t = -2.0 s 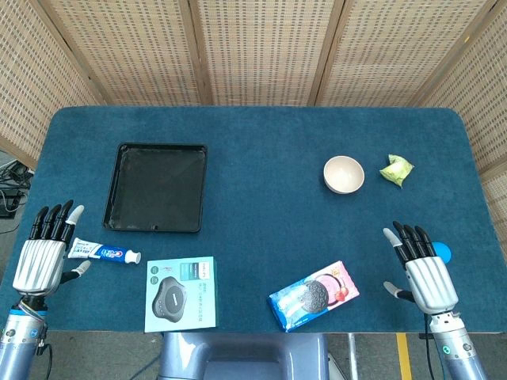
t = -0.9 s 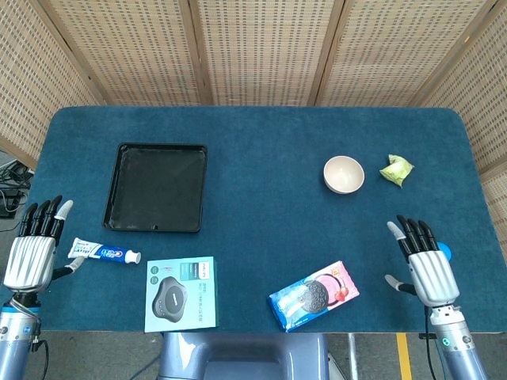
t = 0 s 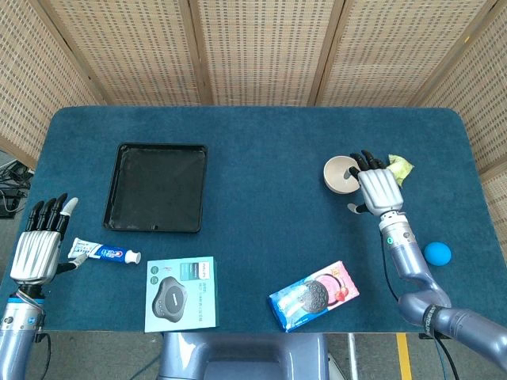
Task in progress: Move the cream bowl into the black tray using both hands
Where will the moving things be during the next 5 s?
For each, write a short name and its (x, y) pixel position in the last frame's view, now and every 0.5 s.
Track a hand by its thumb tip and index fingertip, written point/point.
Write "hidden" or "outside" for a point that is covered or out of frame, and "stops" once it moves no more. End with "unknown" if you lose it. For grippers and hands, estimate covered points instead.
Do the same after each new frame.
cream bowl: (344, 175) (344, 175) (344, 175) (344, 175) (344, 175) (341, 173) (330, 171) (288, 175) (265, 180) (258, 187) (257, 188)
right robot hand: (349, 206)/(345, 177) (345, 203)/(345, 180) (342, 202)/(344, 184) (338, 198)/(341, 185) (337, 194)/(340, 180) (335, 192)/(338, 178) (325, 192)/(327, 177) (286, 197)/(284, 180) (266, 202)/(262, 185) (263, 210)/(257, 190) (279, 216)/(268, 183)

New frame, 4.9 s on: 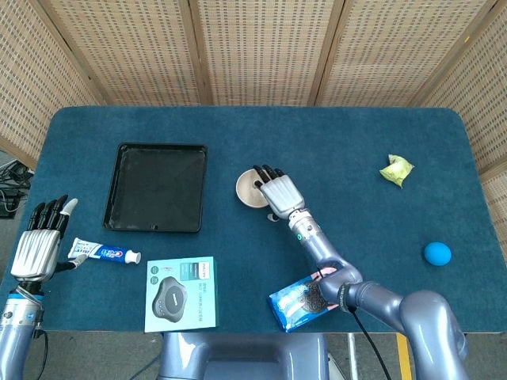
left robot hand: (86, 255)/(77, 199) (89, 257)/(82, 201) (98, 260)/(95, 205) (97, 237)/(96, 179) (125, 204)/(131, 158) (180, 191)/(193, 165) (203, 200)/(218, 179) (220, 208)/(237, 188) (231, 208)/(246, 190) (236, 207)/(248, 193) (232, 205)/(243, 191)
right robot hand: (269, 216)/(257, 186) (322, 217)/(311, 170) (375, 235)/(376, 183) (398, 251)/(407, 198) (402, 255)/(414, 201) (406, 253)/(420, 199) (412, 249)/(429, 196) (413, 249)/(431, 194) stops

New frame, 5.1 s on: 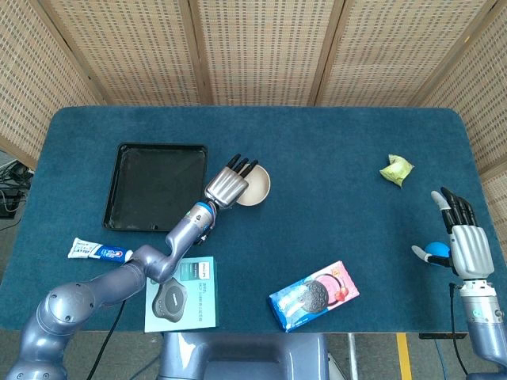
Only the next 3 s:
cream bowl: (250, 184) (204, 166) (157, 179) (156, 184) stops
left robot hand: (231, 204)/(242, 191) (188, 190)/(196, 173) (147, 201)/(151, 187) (146, 204)/(151, 190) (145, 199)/(151, 177) (128, 204)/(130, 150) (95, 257)/(96, 193)
right robot hand: (412, 247)/(433, 192) (407, 249)/(425, 195) (400, 253)/(415, 198) (399, 253)/(414, 198) (400, 253)/(414, 198) (401, 253)/(415, 198) (400, 261)/(407, 207)

